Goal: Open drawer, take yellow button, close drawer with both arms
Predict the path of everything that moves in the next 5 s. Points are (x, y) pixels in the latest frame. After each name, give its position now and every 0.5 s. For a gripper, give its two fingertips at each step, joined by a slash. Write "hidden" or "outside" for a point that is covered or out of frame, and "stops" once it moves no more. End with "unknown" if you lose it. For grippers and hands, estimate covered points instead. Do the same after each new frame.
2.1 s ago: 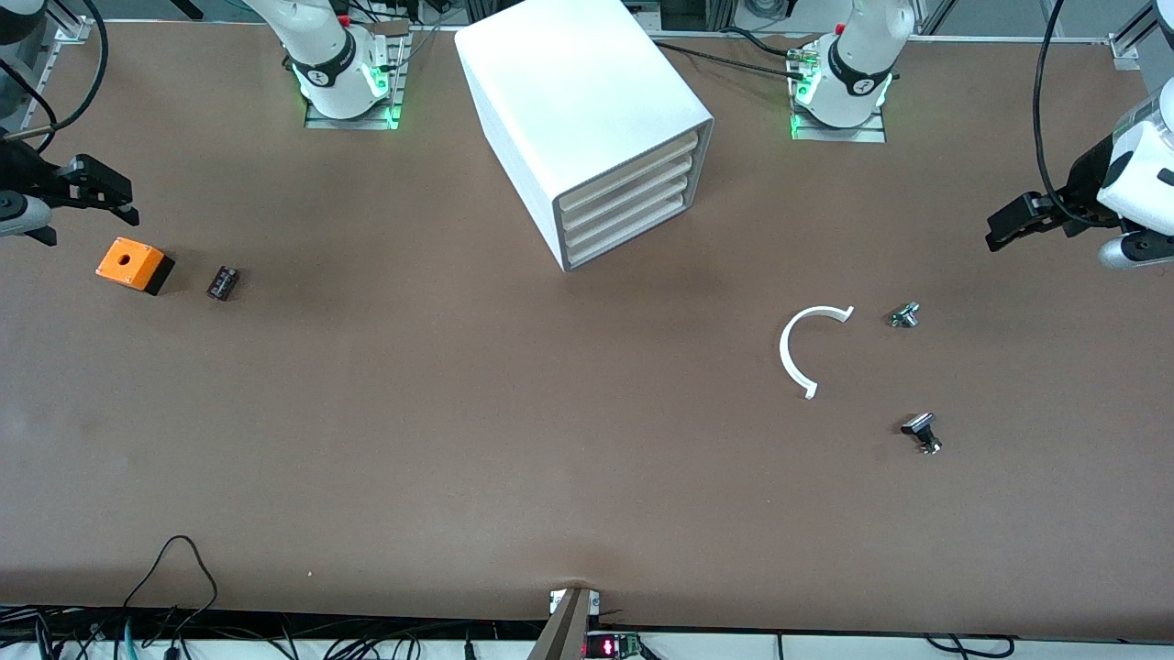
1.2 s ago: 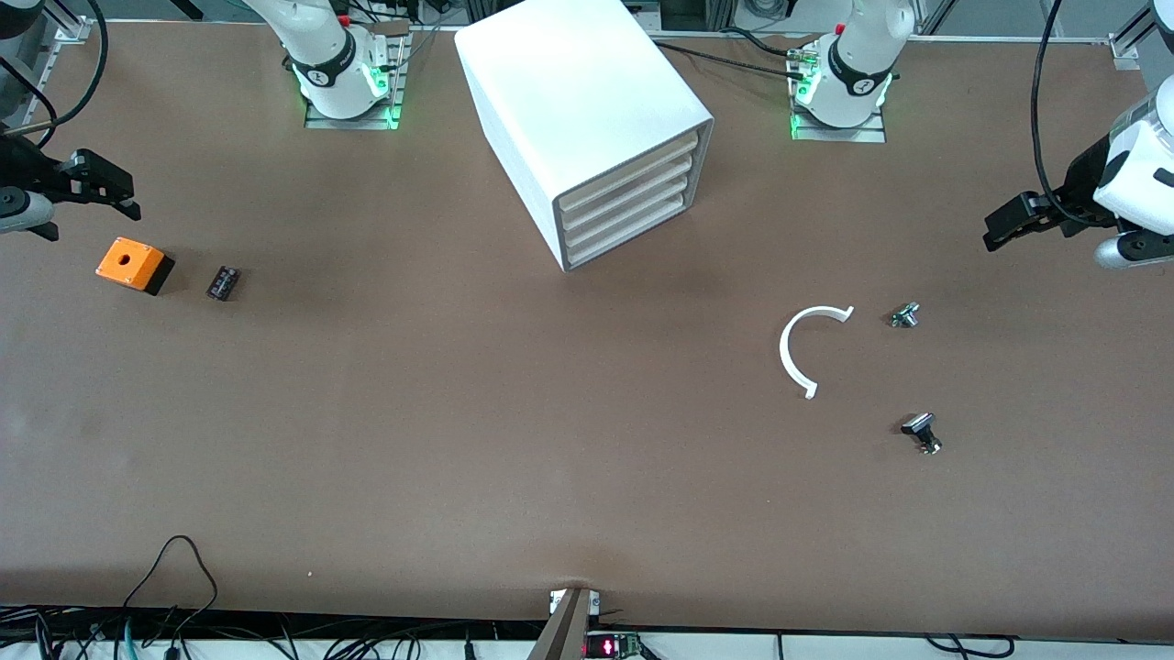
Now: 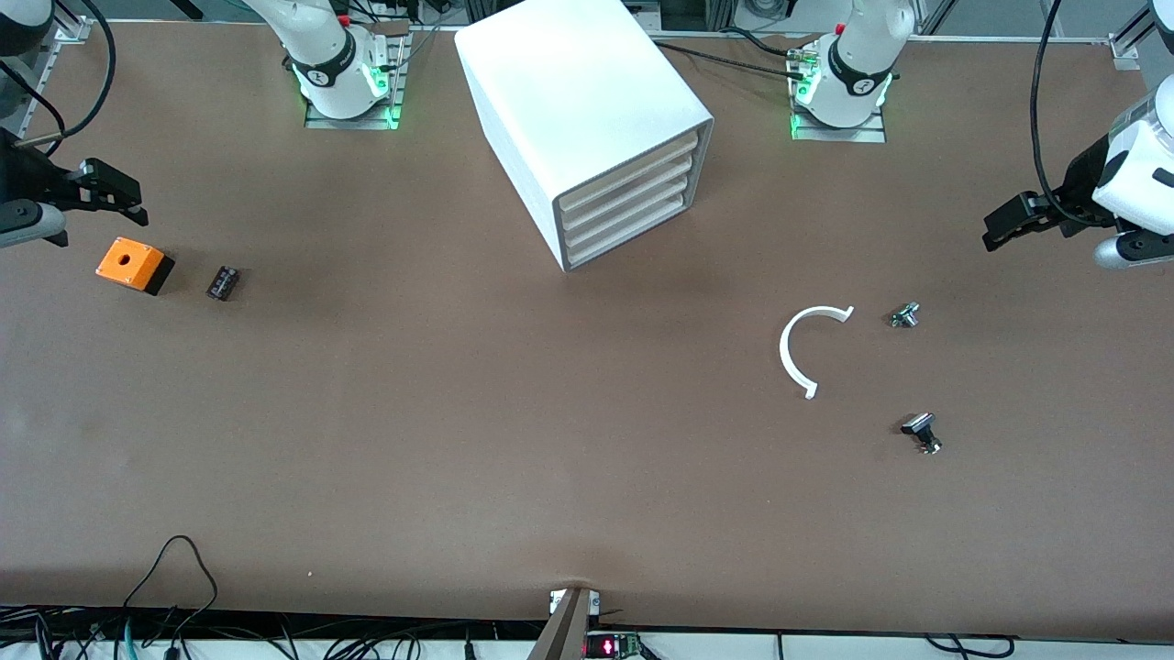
white drawer: (589, 101) (589, 101) (589, 101) (589, 101) (589, 101) (589, 101) (589, 101) (589, 101) (589, 101) (599, 117) (631, 169)
robot's left gripper: (989, 244)/(1059, 231) (982, 243)/(1053, 231) (921, 234)/(987, 227) (800, 224)/(848, 223) (732, 191)/(768, 205) (676, 169)/(705, 187) (658, 151)/(676, 166) (657, 147)/(670, 159) (661, 148)/(667, 154) (674, 167)/(680, 172) (711, 212)/(717, 217)
robot's right gripper: (69, 239)/(143, 221) (115, 258)/(182, 237) (137, 263)/(205, 236) (193, 260)/(258, 226) (245, 240)/(301, 202) (279, 245)/(334, 199) (332, 306)/(368, 243) (414, 282)/(425, 217) (480, 248)/(475, 185) (526, 269)/(511, 209) (539, 288)/(525, 230)

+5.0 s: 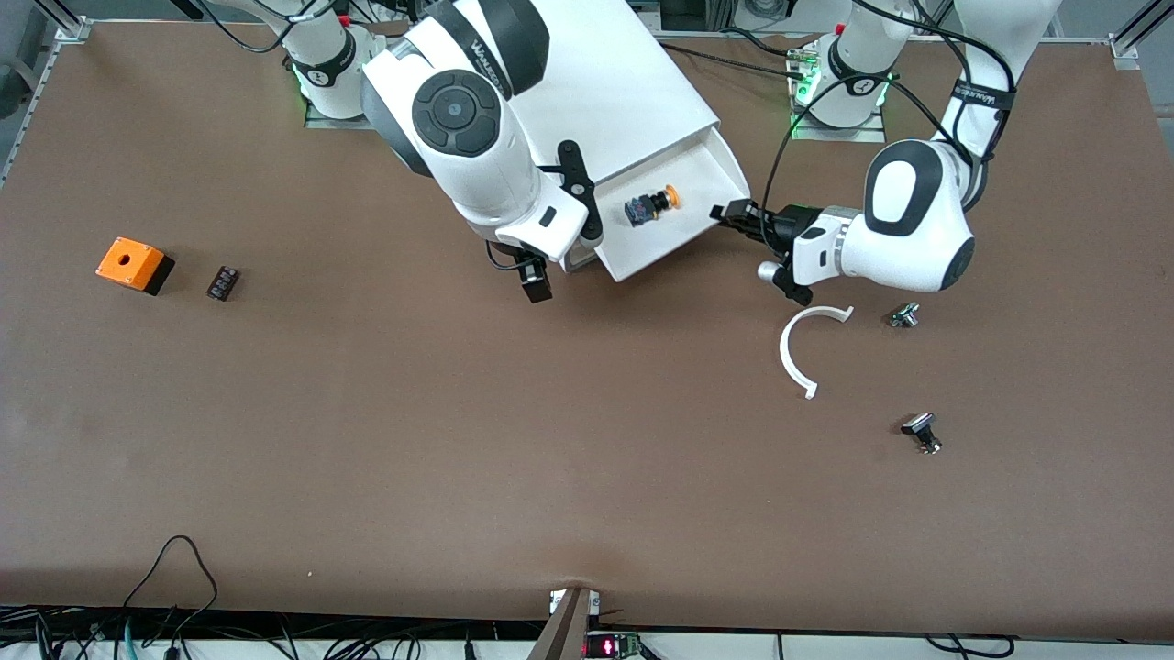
white drawer: (633, 172) (650, 200) stops
yellow push button: (651, 205) (669, 232) (673, 238) (673, 238) (673, 238) (673, 239) (671, 243) (669, 250) (649, 267) (574, 320) (492, 341)
robot's left gripper: (713, 215)/(719, 220) (730, 238)/(736, 243) (747, 254)/(768, 268) (820, 257)/(862, 277) (893, 249)/(949, 271) (958, 221)/(1025, 234) (986, 221)/(1054, 225) (1002, 222)/(1072, 221) (1019, 241)/(1089, 235) stops
robot's right gripper: (542, 289)/(528, 232) (613, 263)/(591, 211) (643, 256)/(620, 207) (655, 259)/(632, 212) (664, 263)/(640, 218) (672, 263)/(654, 234) (669, 260)/(657, 242) (665, 270)/(658, 250) (638, 284)/(637, 261) (552, 328)/(570, 307) (471, 336)/(498, 325)

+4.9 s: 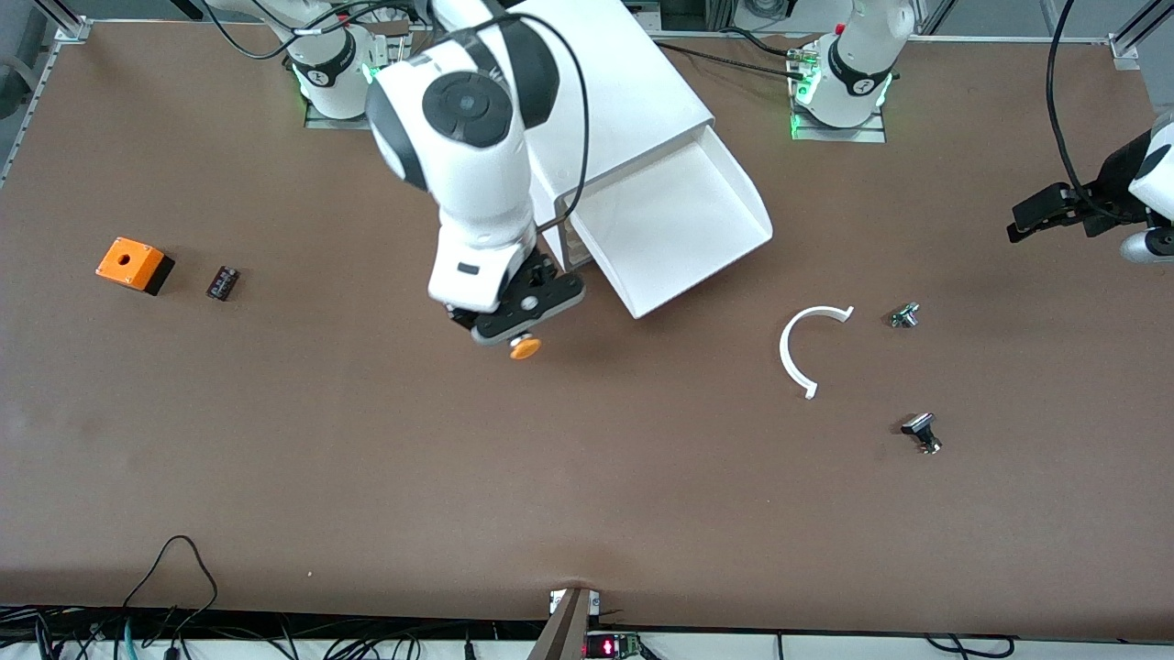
white drawer: (653, 205) (653, 205) (653, 205) (653, 205) (653, 205) (653, 205) (653, 205) (653, 205) (653, 205) (639, 183) (614, 143)
yellow push button: (519, 334) (393, 366) (313, 390) (278, 342) (264, 308) (262, 301) (262, 302) (262, 302) hidden hidden (262, 302)
robot's left gripper: (1013, 236)/(1083, 231) (1021, 239)/(1094, 234) (1001, 237)/(1077, 235) (993, 242)/(1068, 241) (967, 262)/(1038, 262) (922, 268)/(988, 252) (823, 306)/(877, 281) (759, 327)/(805, 302) (715, 306)/(759, 283) (674, 277)/(719, 256) (642, 235)/(687, 216)
robot's right gripper: (494, 331)/(520, 318) (373, 367)/(400, 357) (310, 381)/(332, 368) (261, 340)/(280, 326) (255, 298)/(271, 284) (243, 305)/(258, 290) (235, 338)/(268, 304) (213, 356)/(256, 316) (282, 331)/(334, 297) (239, 312)/(302, 282) (103, 307)/(179, 291)

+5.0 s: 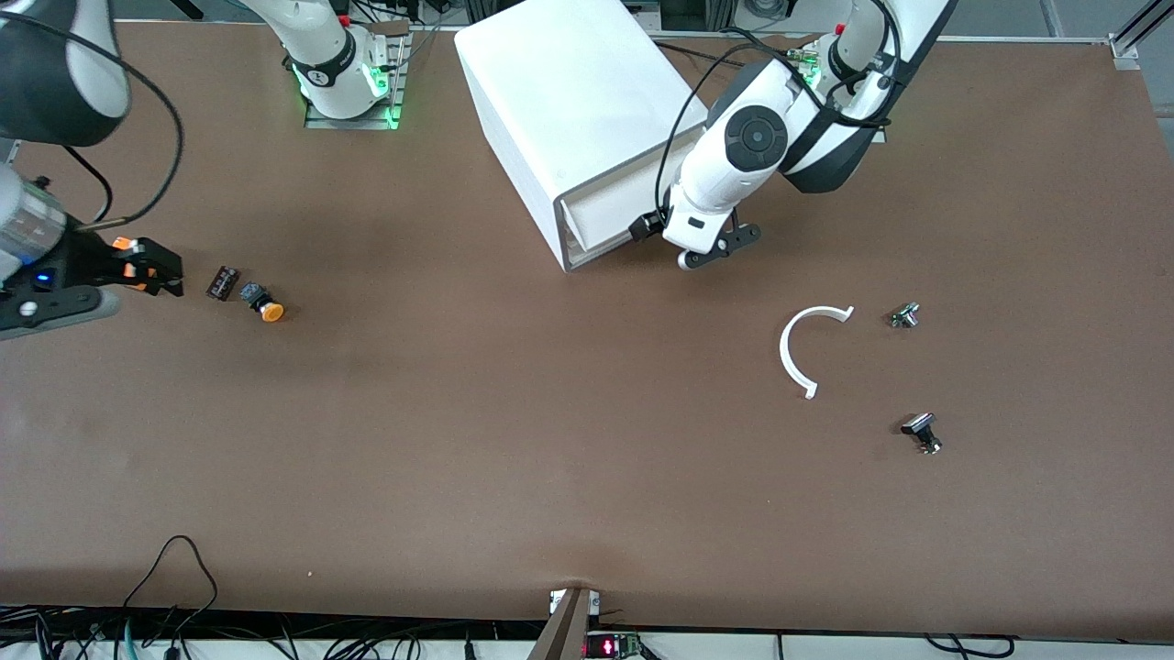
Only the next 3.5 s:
white drawer: (613, 141) (602, 122) (591, 103) stops
robot's left gripper: (641, 233)/(686, 213) (621, 200)/(666, 181) (621, 192)/(665, 171) (662, 231)/(707, 214) (757, 264)/(808, 256) (882, 244)/(945, 246) (966, 214)/(1040, 212) (964, 220)/(1037, 213)
robot's right gripper: (98, 306)/(173, 290) (22, 277)/(103, 267) (41, 270)/(118, 254) (38, 273)/(115, 253) (37, 273)/(114, 254) (29, 276)/(108, 259) (42, 241)/(118, 222) (50, 242)/(126, 224)

